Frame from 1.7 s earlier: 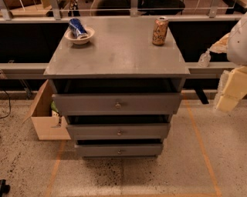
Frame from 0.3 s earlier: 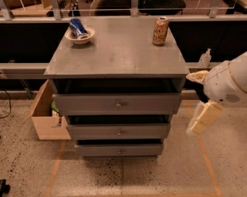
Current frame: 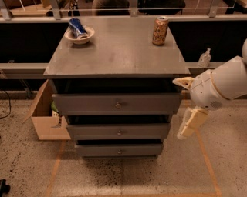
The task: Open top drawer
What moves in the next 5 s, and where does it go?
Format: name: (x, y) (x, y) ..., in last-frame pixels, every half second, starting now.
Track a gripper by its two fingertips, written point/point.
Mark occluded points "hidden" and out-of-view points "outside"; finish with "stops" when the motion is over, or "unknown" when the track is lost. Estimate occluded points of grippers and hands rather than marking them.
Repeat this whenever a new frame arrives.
robot gripper: (173, 81)/(180, 137) (167, 84)/(174, 138) (164, 86)/(170, 137) (163, 88)/(167, 135) (163, 89)/(164, 133) (161, 87)/(161, 129) (158, 87)/(159, 127) (155, 87)/(158, 125) (153, 85)/(156, 122) (151, 88)/(154, 119) (152, 95)/(155, 118)

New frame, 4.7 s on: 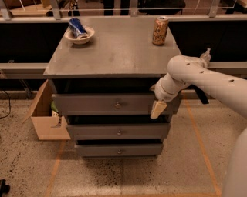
grey top drawer: (117, 96) (117, 101) (117, 105) stops
robot gripper: (150, 88)/(153, 117) (153, 98)/(156, 118) (156, 108)/(158, 119) (157, 113)/(159, 118) (156, 108)/(158, 112) (155, 103)/(158, 106) (152, 102)/(155, 105) (150, 102)/(152, 105) (148, 103)/(151, 106) (147, 103)/(150, 106) (147, 105)/(149, 107)

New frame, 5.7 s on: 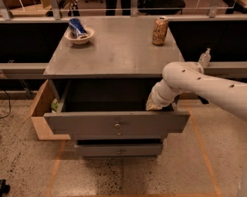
grey top drawer: (117, 107) (117, 107) (117, 109) (117, 112) (117, 116) (117, 119) (117, 123) (116, 126) (116, 129) stops
robot gripper: (146, 108)/(148, 110) (147, 110)/(149, 112) (147, 114)/(149, 116) (147, 119)/(149, 121) (146, 125)/(148, 128) (143, 131)/(145, 134) (142, 136)/(144, 139) (143, 142)/(146, 145) (144, 148)/(147, 151) (148, 138)/(150, 142) (154, 127)/(156, 131)

